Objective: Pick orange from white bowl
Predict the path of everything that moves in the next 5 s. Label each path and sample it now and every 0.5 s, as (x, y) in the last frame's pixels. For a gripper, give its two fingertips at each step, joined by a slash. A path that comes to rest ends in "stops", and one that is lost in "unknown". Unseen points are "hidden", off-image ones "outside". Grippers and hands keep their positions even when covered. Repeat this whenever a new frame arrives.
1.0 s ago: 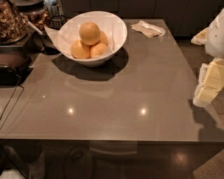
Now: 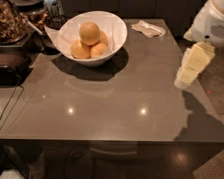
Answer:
robot gripper with yellow fingers: (181, 85)/(184, 37) (169, 69)/(177, 31) (161, 62)/(170, 27) (146, 55)/(156, 21) (136, 51)/(146, 17) (126, 46)/(136, 14) (112, 39)/(123, 10) (102, 38)/(113, 9) (96, 37)/(106, 9) (92, 38)/(102, 11) (89, 39)/(99, 12)

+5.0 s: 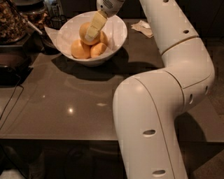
orange: (90, 34) (90, 34) (90, 34) (90, 34) (89, 34) (88, 34) (87, 28) (87, 20) (90, 16) (94, 12) (92, 24)
robot gripper with yellow fingers: (89, 39)/(99, 12) (87, 41)/(97, 15) (86, 43)/(95, 17) (84, 44)/(93, 21) (83, 43)/(91, 25) (82, 41)/(89, 27) (80, 35)/(87, 22) (80, 28)/(86, 15) (82, 24)/(87, 12) (83, 20)/(89, 7) (81, 32)/(86, 17)

